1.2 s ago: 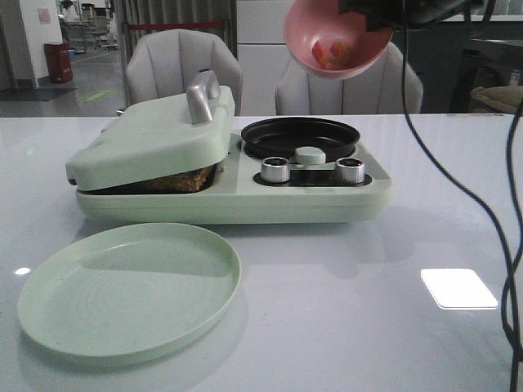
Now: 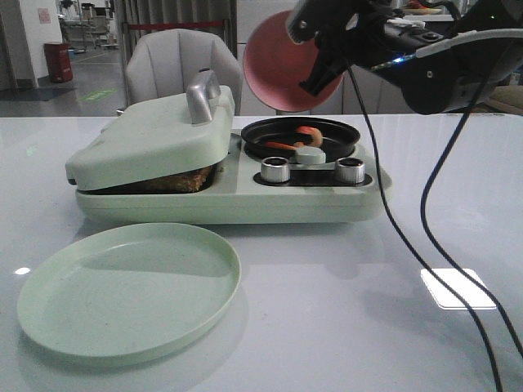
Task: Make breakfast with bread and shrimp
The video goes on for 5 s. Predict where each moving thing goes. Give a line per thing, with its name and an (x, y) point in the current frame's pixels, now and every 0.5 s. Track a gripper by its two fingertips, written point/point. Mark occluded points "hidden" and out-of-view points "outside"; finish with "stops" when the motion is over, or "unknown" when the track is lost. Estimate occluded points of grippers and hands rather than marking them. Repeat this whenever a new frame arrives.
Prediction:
pink bowl: (293, 61) (325, 46) (395, 43) (434, 97) (468, 157) (484, 187) (488, 209) (487, 217) stops
orange shrimp: (311, 136) (311, 149) stops
robot's right gripper: (309, 18)/(319, 5) (366, 28)/(380, 26) (429, 35)/(444, 37) (478, 86)/(495, 90) (508, 165)/outside outside outside outside outside outside outside

